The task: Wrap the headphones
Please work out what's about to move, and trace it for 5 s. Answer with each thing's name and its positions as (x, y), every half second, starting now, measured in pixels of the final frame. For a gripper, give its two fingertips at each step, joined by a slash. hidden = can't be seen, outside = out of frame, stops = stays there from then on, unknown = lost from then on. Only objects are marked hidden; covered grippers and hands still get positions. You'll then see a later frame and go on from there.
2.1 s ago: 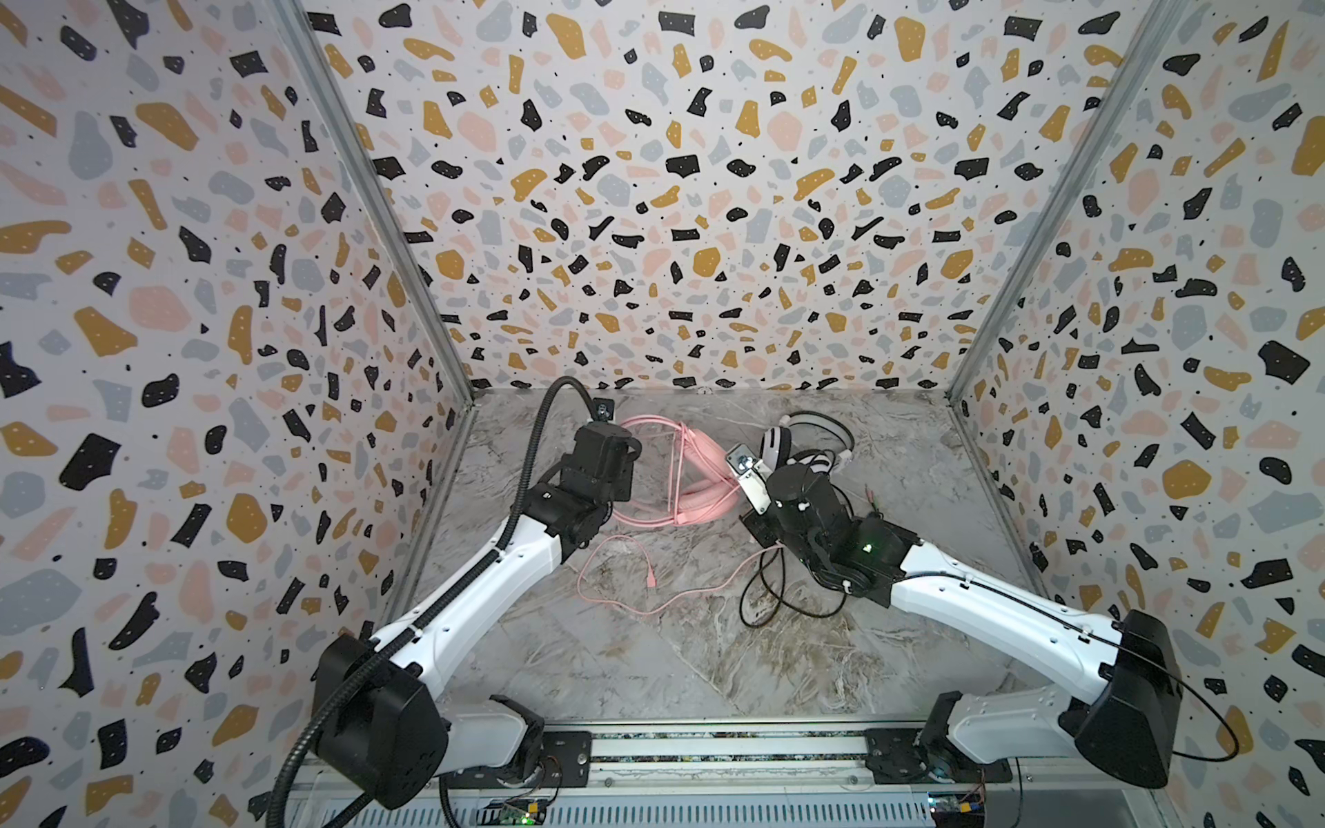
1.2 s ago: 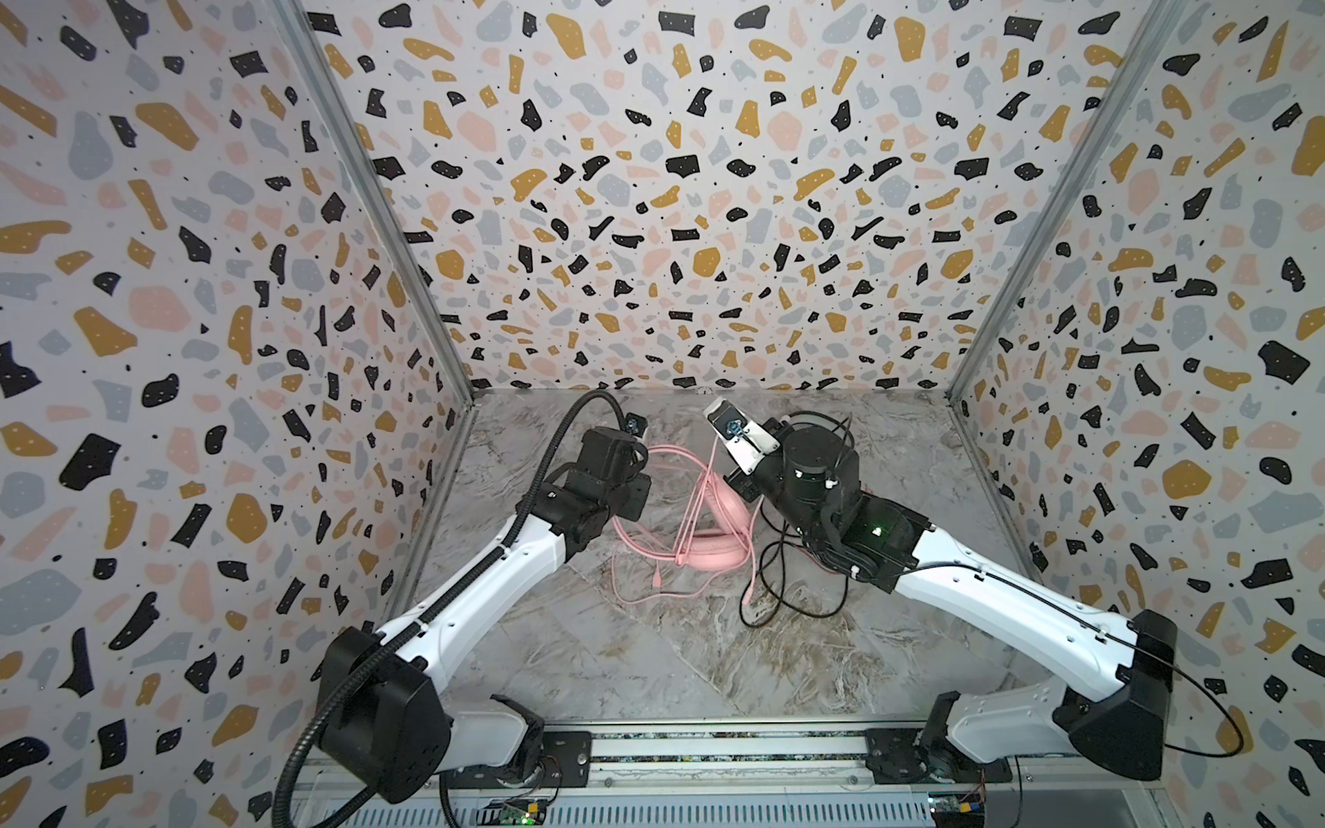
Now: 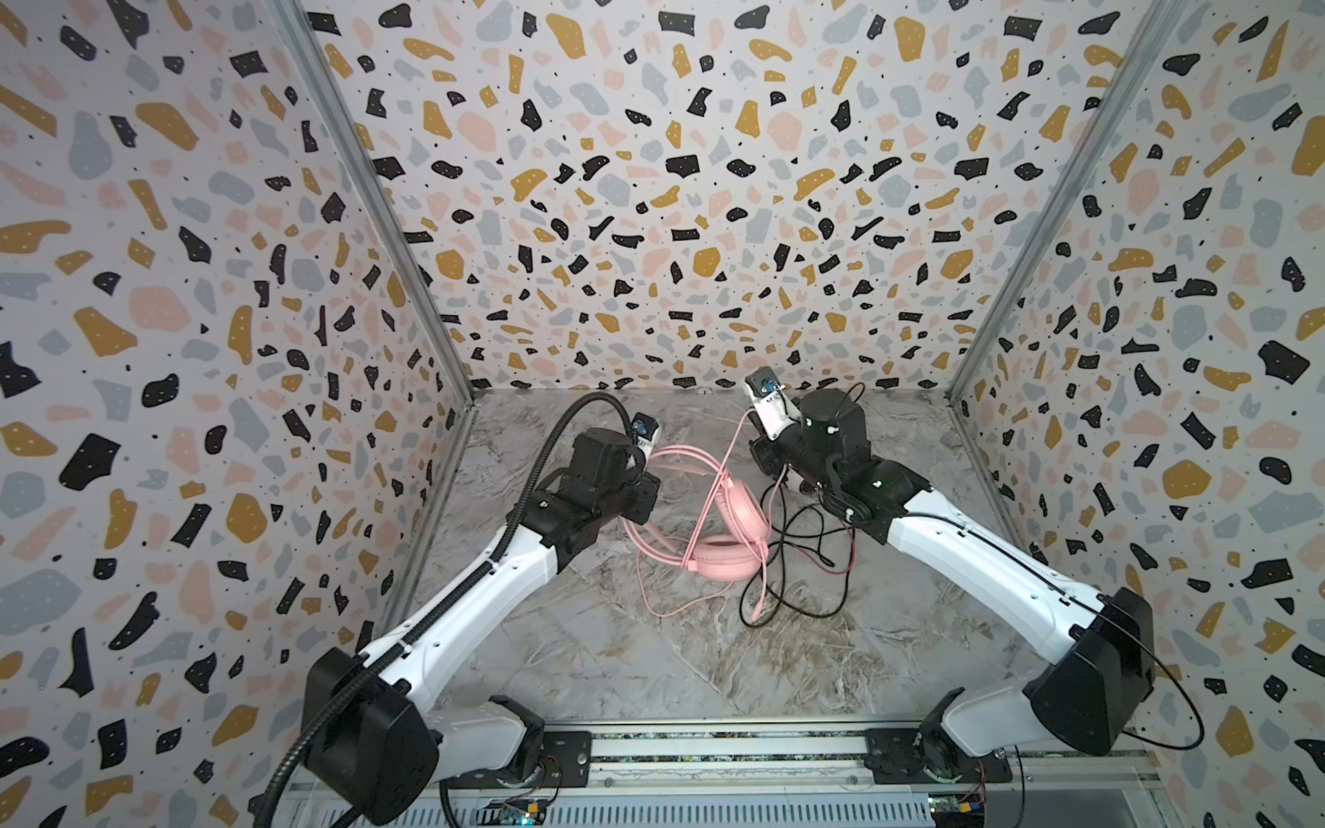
pink headphones: (702, 517) (707, 528) (706, 522) (673, 476) (654, 428) (634, 419) (624, 426) (616, 435) (614, 436) (616, 441) (596, 435)
robot's left gripper: (648, 476)/(651, 478) (656, 482)/(659, 483) (654, 476)/(657, 477) (620, 452)/(623, 453) (607, 434)/(609, 433) (580, 439)/(582, 437) (567, 446)/(569, 444) (550, 457)/(553, 456) (541, 453)/(544, 452) (546, 461)/(549, 460) (516, 459)/(518, 458)
robot's right gripper: (750, 411)/(751, 410) (738, 452)/(744, 449) (713, 481)/(721, 477) (709, 513)/(710, 513) (680, 534)/(681, 534) (639, 558)/(639, 558) (659, 570)/(660, 570) (678, 561)/(679, 561) (685, 551)/(686, 551) (706, 563)/(706, 562) (726, 584)/(726, 582)

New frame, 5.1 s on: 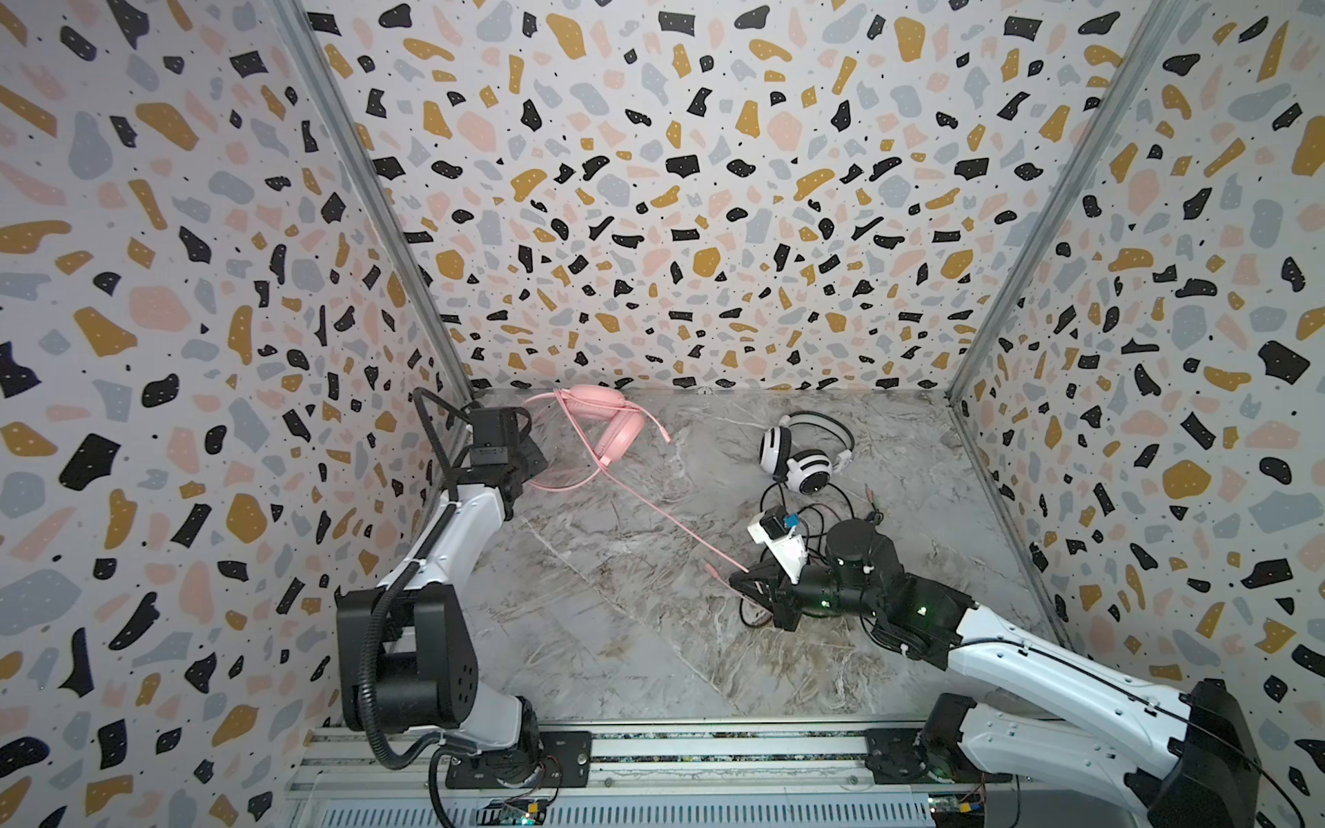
pink headphones: (588, 433) (620, 429) (663, 442) (697, 459) (716, 476) (719, 478) (721, 481) (723, 494) (725, 503) (726, 507) (736, 518)
robot's left gripper: (516, 459)/(518, 457) (544, 442)/(547, 441) (586, 441)/(589, 441) (635, 450)/(638, 450) (652, 459)/(654, 459) (653, 461)/(656, 462) (664, 467)/(667, 467) (654, 460)/(658, 461) (667, 476)/(670, 477) (671, 477)/(674, 478) (681, 485)/(685, 487)
robot's right gripper: (729, 584)/(729, 582) (717, 509)/(717, 507) (709, 424)/(710, 423) (712, 390)/(714, 388) (694, 403)/(695, 401) (697, 438)/(698, 437) (732, 403)/(732, 402) (768, 379)/(769, 378) (755, 384)/(756, 384) (761, 402)/(763, 401) (775, 428)/(781, 426)

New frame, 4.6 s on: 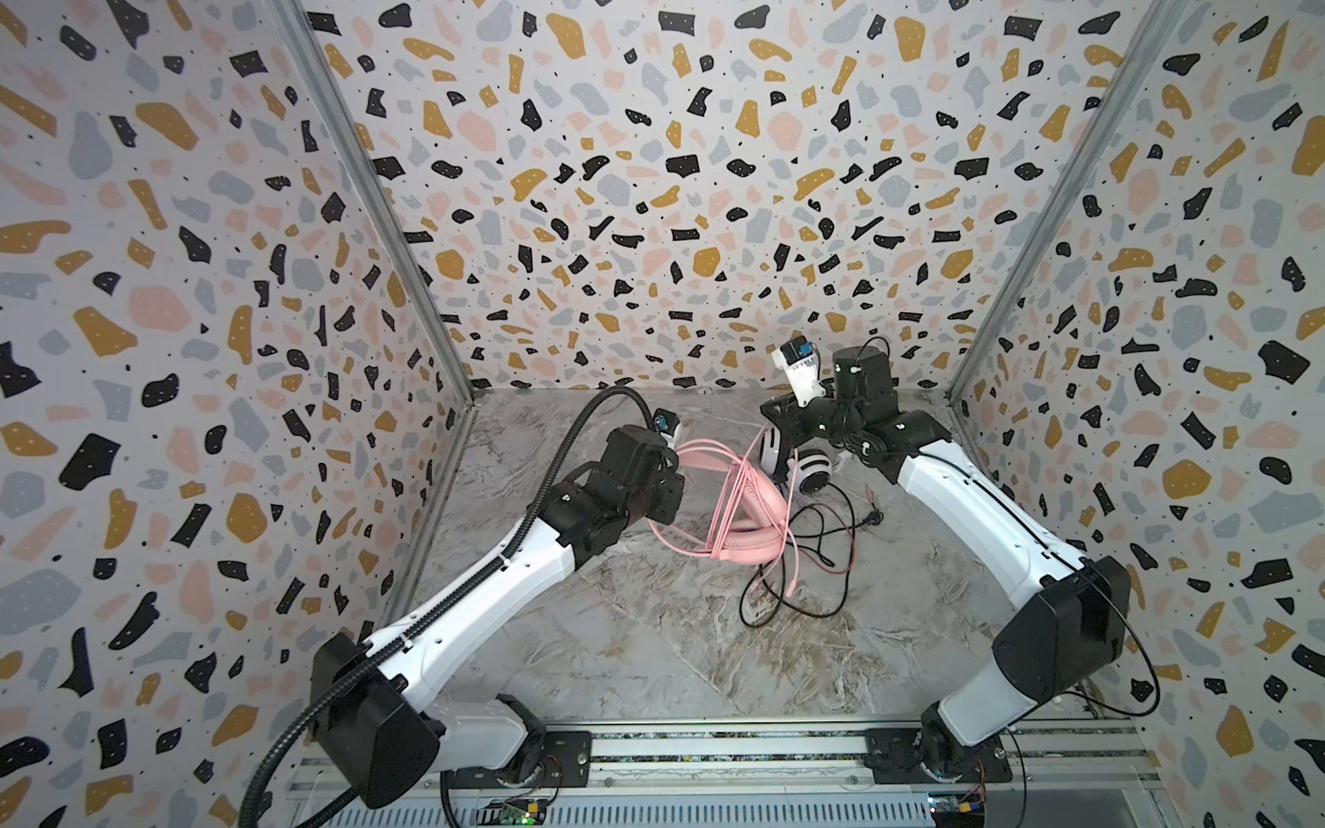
pink headphones: (727, 507) (737, 520) (754, 491) (756, 457) (751, 441) (747, 424) (743, 408) (711, 392) (680, 385) (667, 426) (707, 502)
robot's left gripper: (670, 479)/(673, 480) (683, 486)/(686, 487) (695, 463)/(698, 464) (700, 441)/(703, 441) (695, 398)/(697, 397) (688, 398)/(691, 398) (687, 401)/(690, 401) (656, 389)/(659, 388) (603, 398)/(606, 397) (580, 437)/(583, 436) (636, 482)/(639, 482)
robot's right gripper: (764, 407)/(767, 405) (775, 434)/(781, 431) (774, 451)/(779, 449) (764, 475)/(766, 474) (763, 496)/(770, 492) (772, 520)/(787, 508) (748, 503)/(757, 498) (751, 531)/(752, 531) (746, 600)/(747, 599) (743, 576)/(744, 575) (779, 491)/(780, 490)

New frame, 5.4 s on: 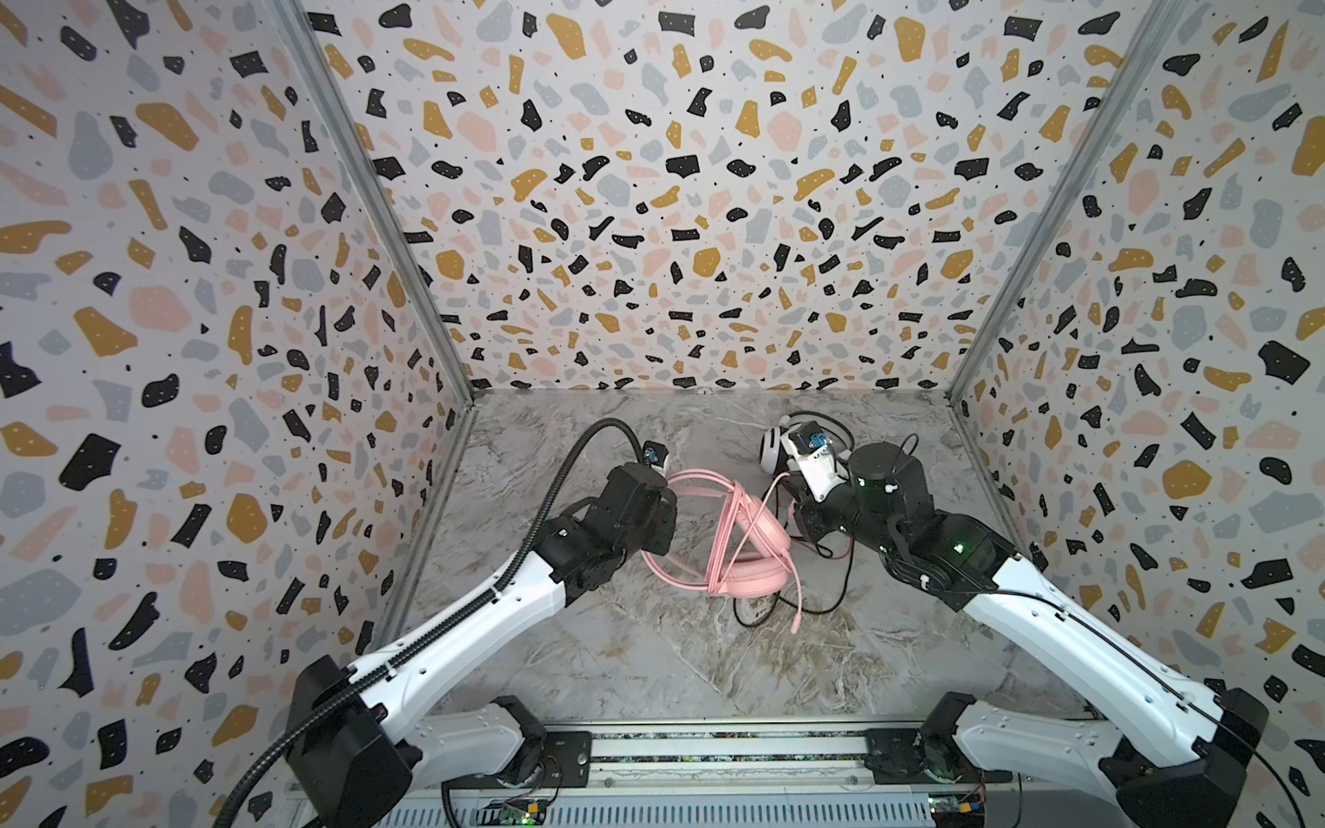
pink headphones: (727, 538) (735, 563) (723, 545) (700, 508) (636, 465) (589, 437) (574, 431) stops
robot's left gripper: (659, 509)/(662, 510) (674, 523)/(677, 524) (689, 523)/(692, 524) (647, 495)/(650, 496) (574, 492)/(577, 490) (535, 453)/(537, 451) (537, 466)/(539, 464) (525, 479)/(555, 452) (491, 473)/(536, 443) (479, 477)/(531, 451) (504, 495)/(551, 471)
robot's right gripper: (781, 478)/(783, 477) (759, 491)/(762, 489) (758, 498)/(766, 488) (779, 515)/(794, 504) (769, 574)/(785, 563) (773, 566)/(792, 555) (770, 573)/(789, 562) (770, 569)/(789, 559) (780, 561)/(799, 551) (840, 493)/(862, 493) (826, 439)/(847, 449)

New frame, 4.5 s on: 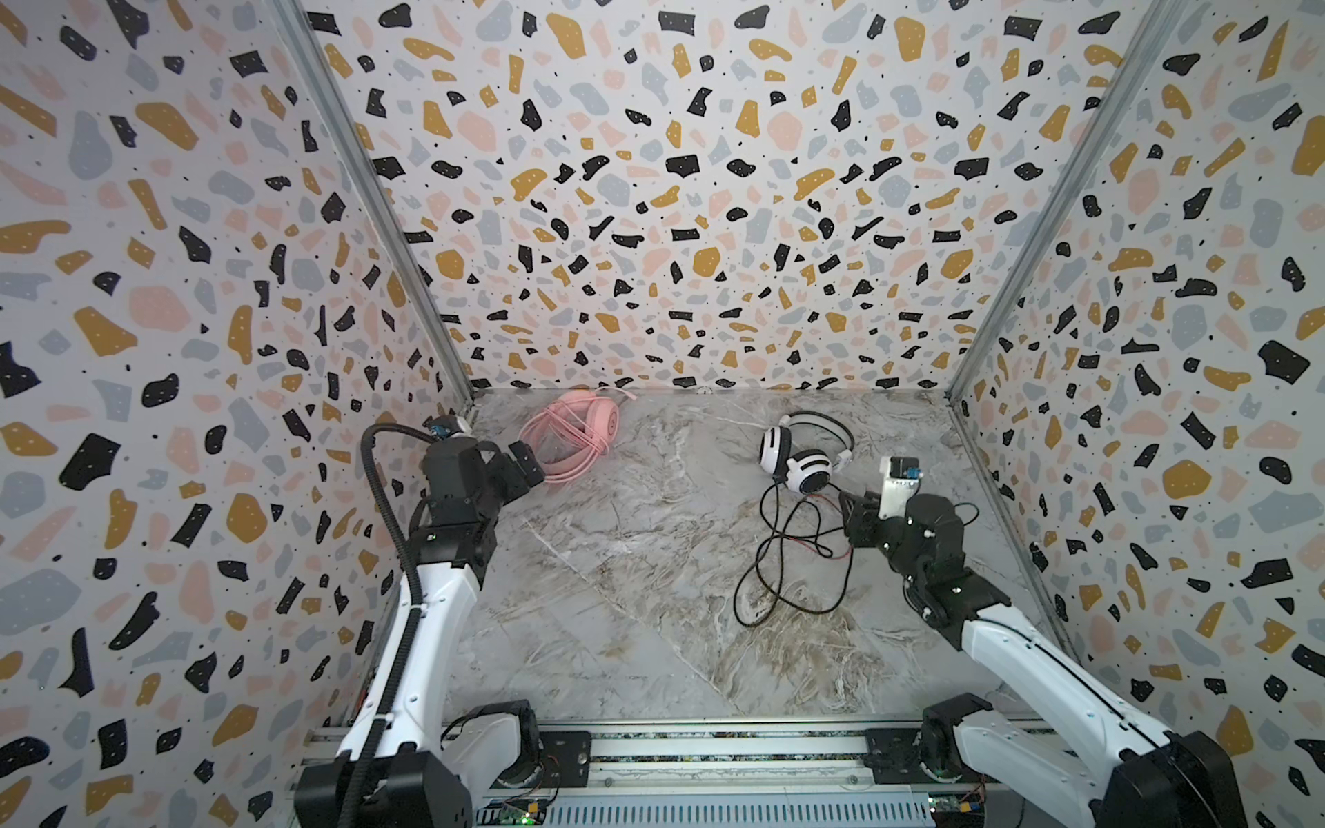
black and white headphones: (805, 453) (805, 453) (805, 453) (805, 453) (809, 460) (770, 493) (733, 538) (721, 552) (709, 566) (694, 571) (686, 568)
robot's left gripper: (479, 477)/(531, 451) (504, 495)/(551, 471) (502, 500)/(550, 478) (497, 504)/(546, 481) (498, 504)/(546, 481) (537, 496)/(575, 482) (622, 504)/(657, 506) (641, 508)/(674, 518) (645, 517)/(672, 527) (635, 532)/(653, 538) (624, 530)/(646, 537)
robot's right gripper: (840, 493)/(862, 494) (826, 439)/(847, 449) (839, 447)/(858, 460) (834, 446)/(851, 459) (836, 454)/(841, 458) (799, 461)/(807, 462) (744, 490)/(751, 487) (726, 510)/(733, 505) (711, 517)/(717, 512) (685, 522)/(691, 515) (680, 520)/(685, 514)

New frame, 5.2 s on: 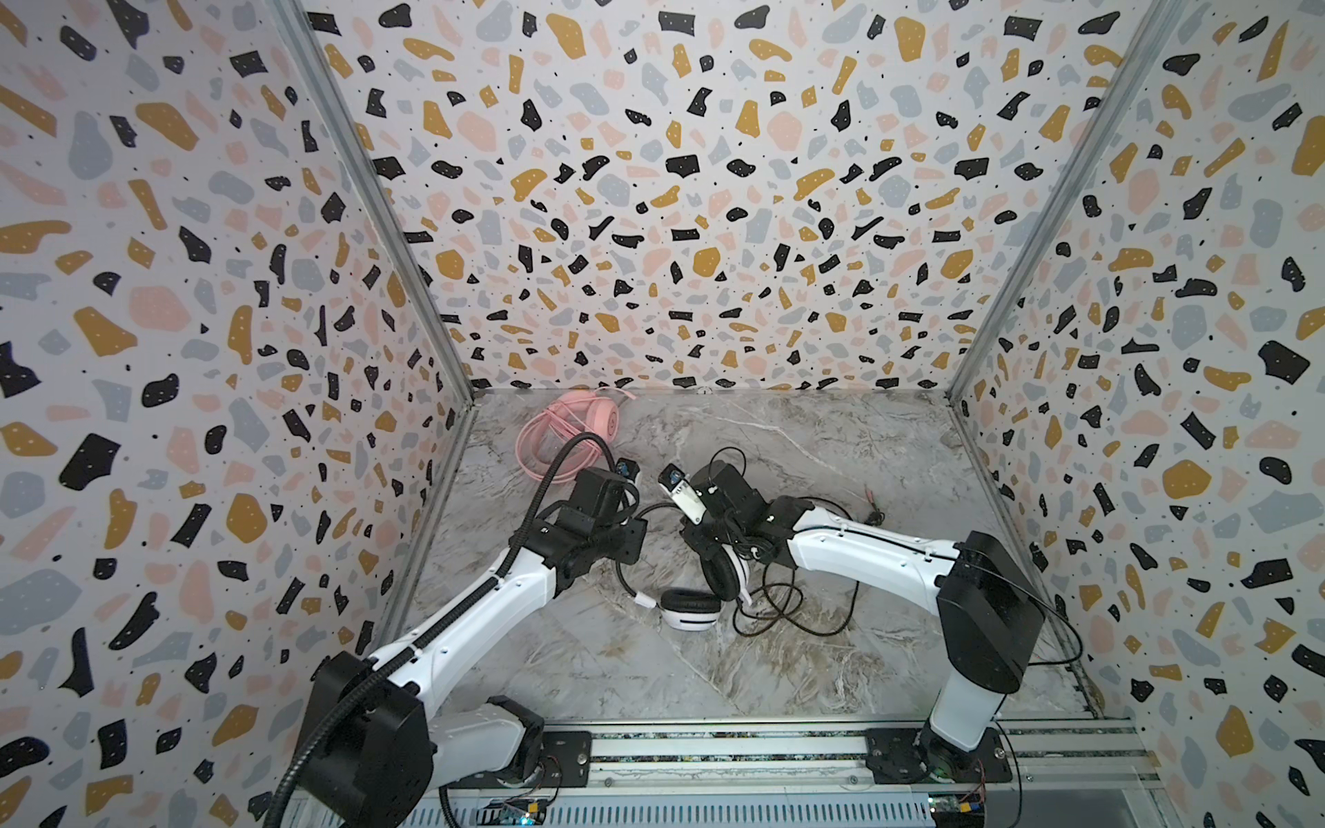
black and white headphones: (685, 571) (679, 572) (673, 573) (672, 568) (659, 541) (650, 489) (642, 433) (638, 397) (619, 374) (593, 359) (600, 379)
robot's left gripper: (616, 523)/(643, 532) (612, 517)/(639, 524) (615, 522)/(635, 528) (617, 532)/(620, 533) (594, 518)/(597, 518) (584, 439)/(586, 438) (565, 417)/(568, 416) (574, 405)/(576, 404) (560, 390)/(562, 388) (532, 385)/(534, 383) (524, 398)/(526, 397)
robot's right gripper: (679, 520)/(685, 514) (670, 526)/(676, 520) (667, 526)/(672, 520) (660, 524)/(669, 514) (724, 476)/(740, 462) (778, 505)/(807, 490) (730, 577)/(752, 547) (722, 566)/(744, 549) (726, 576)/(726, 576) (699, 620)/(700, 620) (714, 583)/(715, 583)

